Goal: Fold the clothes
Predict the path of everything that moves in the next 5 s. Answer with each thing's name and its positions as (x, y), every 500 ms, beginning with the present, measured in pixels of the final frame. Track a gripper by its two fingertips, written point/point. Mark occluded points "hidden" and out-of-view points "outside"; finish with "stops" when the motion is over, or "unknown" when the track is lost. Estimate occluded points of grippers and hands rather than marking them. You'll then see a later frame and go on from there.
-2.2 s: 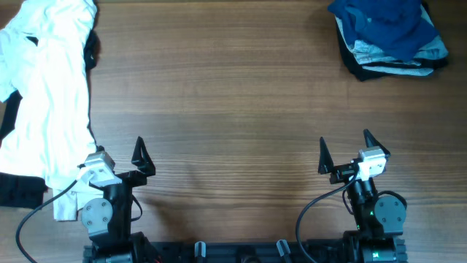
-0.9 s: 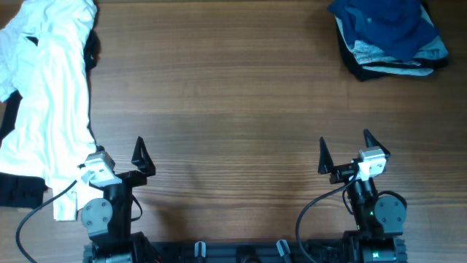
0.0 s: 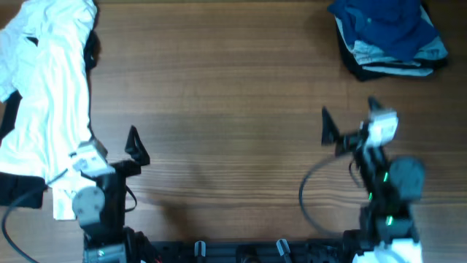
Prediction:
white t-shirt with black print: (53, 108) (53, 108) (53, 108) (53, 108) (55, 106) (67, 98) (95, 58) (147, 73) (153, 75) stops
robot's left gripper: (95, 137)/(132, 129) (78, 84)/(116, 68) (85, 82)/(120, 66) (37, 118)/(66, 93) (78, 150)/(101, 132) (118, 126)/(118, 126) (186, 58)/(186, 58) (223, 60)/(256, 62) (87, 62)/(120, 43) (83, 66)/(115, 46) (83, 71)/(115, 51)
robot's right gripper: (326, 106)/(368, 98) (302, 55)/(335, 41) (295, 60)/(325, 51) (294, 62)/(324, 56) (295, 64)/(323, 57) (302, 61)/(317, 58) (303, 59)/(316, 57) (305, 56)/(319, 54) (246, 109)/(265, 98) (214, 112)/(232, 101) (202, 128)/(213, 120)

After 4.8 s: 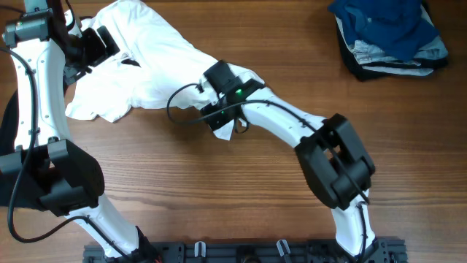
white t-shirt with black print: (153, 75) (153, 75) (179, 67) (180, 69) (180, 69) (180, 69) (180, 69) (180, 69) (185, 66) (217, 60) (278, 89)
robot's left gripper: (86, 69)/(117, 49) (82, 71)/(114, 52) (79, 54)/(111, 36) (140, 52)/(169, 51) (142, 65)/(163, 50) (151, 58)/(165, 46) (158, 58)/(171, 47) (153, 50)/(165, 40) (142, 17)/(142, 17) outside (73, 19)/(79, 17)
robot's right gripper: (207, 120)/(223, 109) (217, 117)/(218, 117) (303, 44)/(303, 44) (294, 49)/(294, 49) (293, 48)/(294, 48) (293, 48)/(294, 48) (293, 47)/(294, 47) (293, 47)/(294, 47) (294, 47)/(295, 47) (355, 14)/(355, 14) (367, 32)/(367, 32)

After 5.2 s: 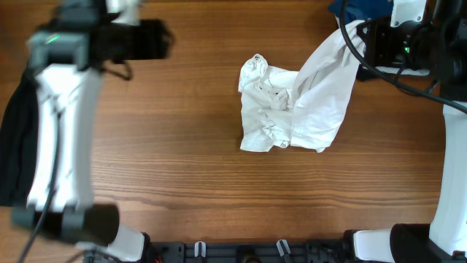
white t-shirt with black print: (302, 101) (302, 101) (302, 101) (302, 101) (298, 98) (264, 76) (205, 53) (190, 52) (199, 43) (201, 56) (205, 79)
robot's left gripper: (147, 41)/(178, 41) (252, 96)/(270, 112) (255, 104)/(271, 119) (259, 120)/(268, 127) (265, 117)/(269, 120) (168, 9)/(168, 9) outside outside outside (77, 48)/(77, 48) (117, 118)/(117, 118)
robot's right gripper: (359, 33)/(360, 33) (357, 33)/(357, 33) (356, 33)/(356, 33) (356, 33)/(356, 33) (356, 33)/(356, 33) (357, 14)/(357, 14) (365, 0)/outside outside outside (319, 34)/(320, 34) (321, 109)/(321, 109)

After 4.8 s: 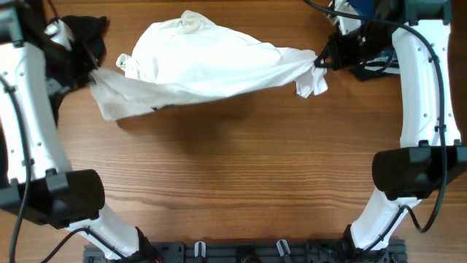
white t-shirt with black print: (201, 64) (211, 102) (212, 111) (212, 111) (213, 111) (216, 114) (220, 116) (221, 115) (224, 111) (226, 107) (226, 107)
robot's left gripper: (97, 84)/(97, 84) (127, 162)/(127, 162) (124, 161)/(132, 155) (123, 153)/(130, 147) (122, 150)/(130, 144) (121, 150)/(130, 144) (143, 91)/(157, 86) (143, 97)/(157, 93) (139, 92)/(152, 88) (138, 35)/(152, 33) (154, 19)/(173, 18)
robot's right gripper: (318, 69)/(318, 69) (323, 159)/(324, 159) (314, 166)/(331, 173) (298, 177)/(315, 179) (319, 190)/(320, 190) (315, 207)/(334, 213) (327, 86)/(344, 94) (318, 96)/(320, 97) (339, 26)/(339, 26) (331, 41)/(331, 41) (331, 44)/(331, 45)

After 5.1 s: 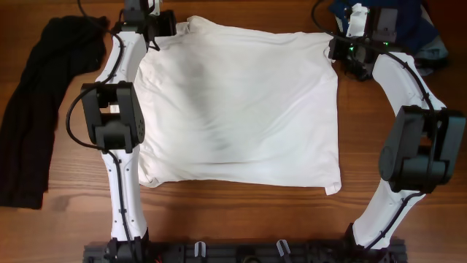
white t-shirt with black print: (226, 107) (226, 107) (226, 105) (224, 111) (223, 134) (225, 134) (225, 134) (225, 134) (221, 132) (218, 129) (216, 127)
robot's left gripper: (156, 18)/(174, 18) (169, 20)/(186, 24) (170, 13)/(170, 13) (148, 32)/(148, 32) (143, 101)/(144, 101) (129, 123)/(162, 115) (154, 94)/(175, 96) (164, 104)/(172, 99) (160, 102)/(160, 102) (147, 18)/(147, 18) (153, 19)/(153, 19)
robot's right gripper: (331, 44)/(331, 44) (331, 44)/(332, 44) (334, 42)/(334, 42) (333, 54)/(334, 54) (329, 91)/(329, 92) (323, 98)/(337, 100) (319, 89)/(332, 89) (319, 88)/(332, 88) (319, 87)/(333, 87) (319, 93)/(332, 94) (306, 126)/(315, 126)

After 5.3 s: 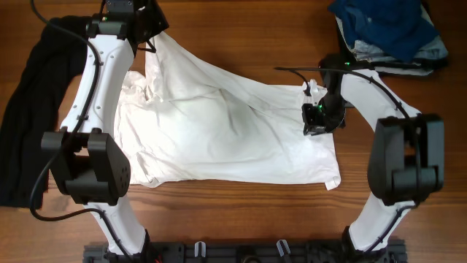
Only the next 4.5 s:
white t-shirt with black print: (215, 126) (215, 126) (215, 126) (215, 126) (218, 105) (220, 114) (219, 125) stops
robot's left gripper: (153, 20)/(153, 20) (152, 21)/(152, 21) (152, 23)/(152, 23) (152, 23)/(152, 23) (134, 3)/(134, 3) (133, 34)/(133, 34) (141, 107)/(141, 107) (122, 114)/(157, 99) (133, 169)/(151, 145) (143, 185)/(146, 176)
robot's right gripper: (307, 133)/(312, 133) (311, 111)/(323, 112) (311, 123)/(321, 123) (313, 130)/(317, 130) (330, 33)/(330, 33) (339, 35)/(340, 35) (329, 99)/(330, 99) (319, 98)/(343, 101) (319, 145)/(345, 155) (318, 141)/(344, 152)

